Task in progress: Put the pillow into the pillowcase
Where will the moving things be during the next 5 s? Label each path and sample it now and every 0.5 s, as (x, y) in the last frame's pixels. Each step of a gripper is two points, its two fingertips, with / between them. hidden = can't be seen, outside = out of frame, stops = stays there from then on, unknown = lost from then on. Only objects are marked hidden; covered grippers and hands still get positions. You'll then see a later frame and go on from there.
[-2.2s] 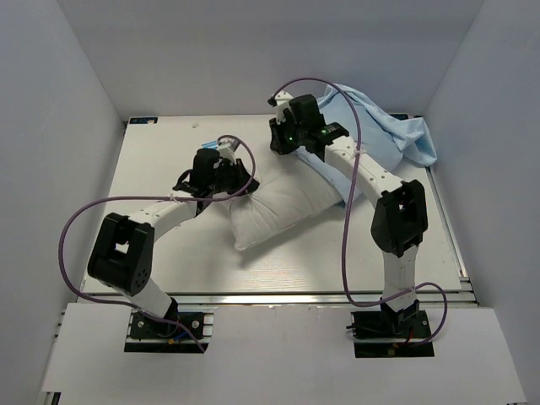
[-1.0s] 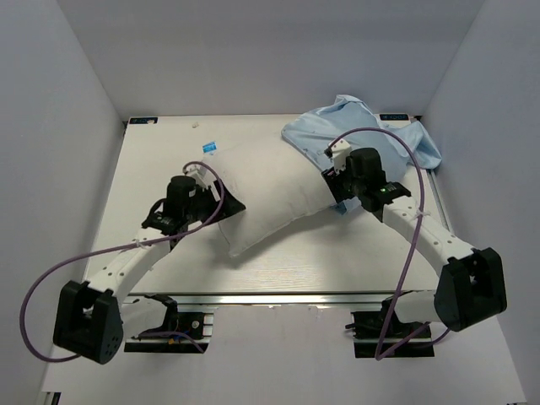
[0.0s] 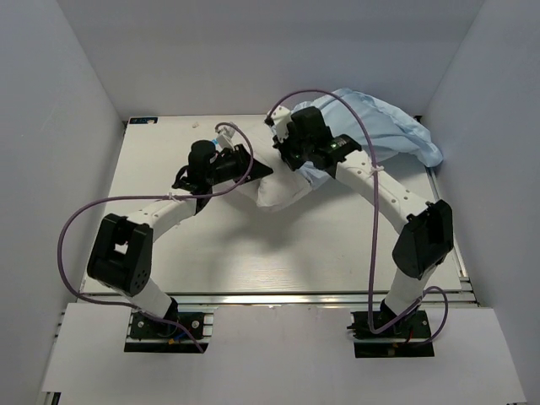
white pillow: (312, 152) (311, 164) (309, 165) (306, 167) (306, 165) (310, 149) (312, 145) (316, 142) (318, 140) (307, 143) (284, 147)
light blue pillowcase: (359, 132) (348, 141) (344, 142) (345, 142) (346, 142) (348, 136) (352, 127) (358, 121) (361, 120) (355, 127) (312, 119)
robot's left gripper: (271, 171)/(273, 171) (265, 206)/(267, 205) (246, 204)/(260, 203) (250, 233)/(270, 238) (253, 232)/(270, 238) (247, 188)/(247, 188) (268, 176)/(268, 176) (273, 166)/(273, 166) (276, 158)/(276, 158) (274, 154)/(274, 154) (265, 178)/(265, 178)
robot's right gripper: (281, 159)/(281, 159) (279, 178)/(289, 167) (323, 188)/(338, 166) (325, 218)/(342, 204) (324, 211)/(342, 200) (327, 216)/(343, 196) (309, 208)/(328, 190) (325, 171)/(349, 162) (337, 148)/(337, 148) (303, 147)/(303, 147) (283, 129)/(283, 129)

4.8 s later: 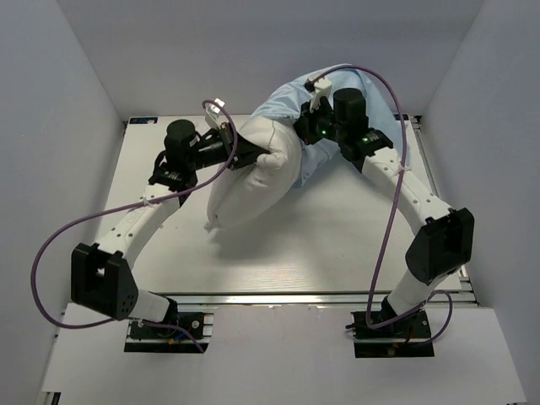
white pillow: (295, 140) (273, 153) (256, 162) (262, 165) (275, 180) (294, 211) (299, 213) (299, 212) (295, 206) (290, 195) (302, 175)
light blue pillowcase: (331, 118) (294, 119) (267, 119) (279, 121) (305, 145) (343, 199) (352, 194) (357, 191) (341, 187) (331, 182) (333, 151)
robot's left gripper: (270, 153)/(270, 153) (258, 202)/(258, 202) (241, 198)/(241, 198) (227, 197)/(227, 197) (226, 192)/(226, 192) (224, 190)/(224, 190) (224, 189)/(224, 189) (224, 187)/(224, 187) (223, 185)/(223, 185) (222, 167)/(222, 167) (253, 172)/(253, 172)
robot's right gripper: (290, 128)/(290, 128) (267, 145)/(267, 144) (253, 161)/(258, 151) (250, 158)/(250, 158) (232, 177)/(232, 177) (262, 178)/(269, 168) (293, 177)/(306, 153) (300, 207)/(308, 196) (268, 197)/(268, 197) (222, 166)/(222, 166) (249, 116)/(249, 116)

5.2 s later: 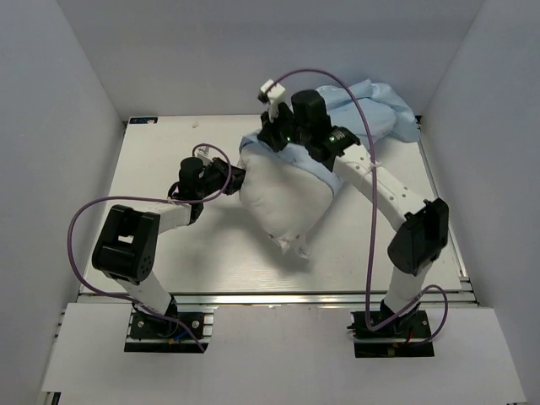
white pillow: (310, 164) (314, 169) (311, 169) (314, 166) (330, 151) (333, 156) (334, 157) (324, 145) (316, 138) (319, 155) (324, 164)
light blue pillowcase: (337, 132) (341, 142) (342, 134) (343, 133) (343, 130) (361, 152) (365, 157) (344, 130) (337, 116) (343, 147) (349, 163)
robot's left gripper: (255, 175)/(255, 174) (231, 184)/(241, 171) (246, 232)/(259, 220) (265, 231)/(277, 219) (280, 212)/(286, 205) (272, 168)/(276, 162) (270, 173)/(272, 168) (266, 196)/(269, 191) (267, 190)/(266, 184) (245, 180)/(243, 174) (247, 174)/(245, 167)
robot's right gripper: (257, 136)/(257, 136) (304, 158)/(320, 138) (326, 209)/(342, 191) (333, 192)/(338, 187) (310, 187)/(310, 187) (271, 161)/(271, 161) (267, 152)/(267, 152) (243, 150)/(243, 150) (239, 144)/(239, 144) (236, 137)/(249, 120) (301, 203)/(313, 180)

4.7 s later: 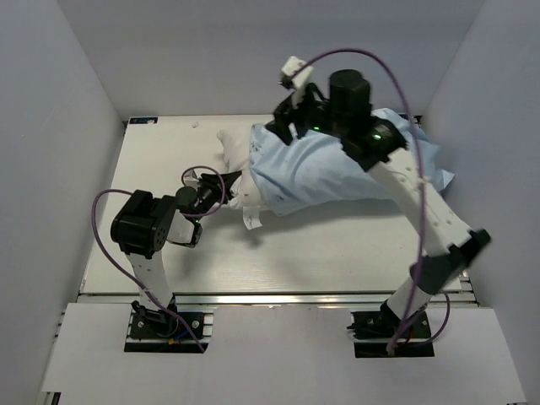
white pillow: (321, 164) (325, 164) (324, 164) (322, 165) (324, 159) (316, 181) (325, 187) (323, 182) (321, 171) (318, 159) (311, 144)
light blue pillowcase: (346, 162) (350, 163) (351, 164) (347, 164) (345, 160) (342, 176) (354, 179) (358, 176) (355, 166) (348, 154) (338, 133)
robot's left gripper: (244, 177)/(242, 172) (247, 176)/(246, 168) (218, 163)/(234, 159) (203, 194)/(222, 195) (208, 197)/(228, 201) (235, 194)/(253, 213) (255, 199)/(268, 220) (270, 197)/(270, 197) (260, 165)/(260, 165) (248, 145)/(248, 145) (235, 135)/(235, 135)
robot's right gripper: (264, 126)/(278, 106) (312, 222)/(324, 197) (319, 199)/(327, 174) (312, 200)/(314, 176) (307, 175)/(307, 175) (313, 182)/(313, 181) (318, 176)/(318, 175) (310, 169)/(310, 166) (305, 141)/(316, 120) (284, 170)/(297, 143) (277, 203)/(297, 185)

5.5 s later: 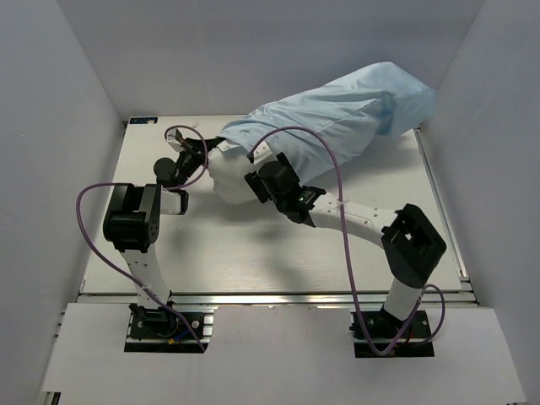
white pillow: (304, 137) (295, 141) (287, 157) (290, 170) (291, 176) (292, 180) (297, 173) (299, 165) stops
light blue pillowcase: (331, 121) (320, 127) (310, 147) (312, 157) (314, 160) (316, 163) (316, 161) (315, 155) stops
robot's left gripper: (226, 138)/(226, 138) (226, 139)/(226, 139) (219, 140)/(219, 140) (218, 163)/(228, 150) (200, 167)/(219, 160) (213, 234)/(229, 225) (248, 220)/(263, 213) (251, 202)/(264, 193) (236, 205)/(250, 194) (234, 239)/(249, 228) (250, 240)/(262, 230)
robot's right gripper: (263, 183)/(283, 171) (269, 174)/(269, 174) (201, 164)/(201, 164) (234, 155)/(234, 155) (253, 145)/(253, 145) (241, 147)/(241, 147) (222, 169)/(222, 169) (239, 163)/(254, 141) (293, 209)/(305, 186) (280, 225)/(293, 202) (282, 214)/(289, 205)

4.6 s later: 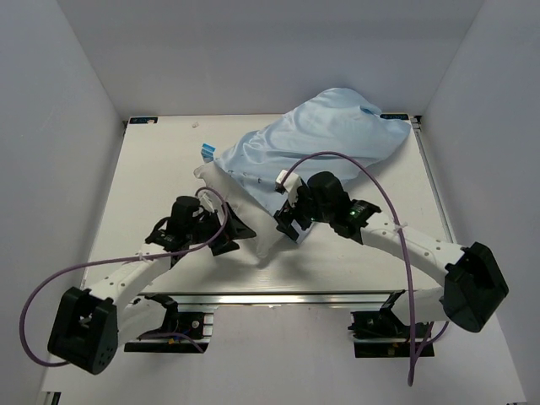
white pillow: (296, 167) (296, 164) (298, 156) (303, 154) (304, 159) (304, 162) (304, 162) (311, 151) (301, 134) (273, 123) (272, 131)
light blue pillowcase: (311, 154) (312, 152) (315, 147) (321, 147) (320, 152) (319, 156) (319, 155) (329, 148) (318, 141) (283, 141) (283, 142)
robot's left gripper: (240, 245)/(255, 234) (252, 236)/(263, 227) (264, 201)/(273, 194) (266, 204)/(275, 196) (242, 217)/(258, 207) (208, 247)/(228, 232) (187, 252)/(206, 233) (185, 256)/(201, 236) (195, 248)/(211, 229) (179, 191)/(195, 173) (197, 166)/(215, 150)
robot's right gripper: (277, 227)/(290, 204) (284, 206)/(285, 206) (248, 196)/(248, 196) (254, 212)/(260, 191) (274, 219)/(280, 188) (246, 226)/(253, 196) (243, 219)/(250, 195) (263, 189)/(263, 189) (231, 103)/(231, 103) (284, 90)/(284, 90) (273, 106)/(274, 106)

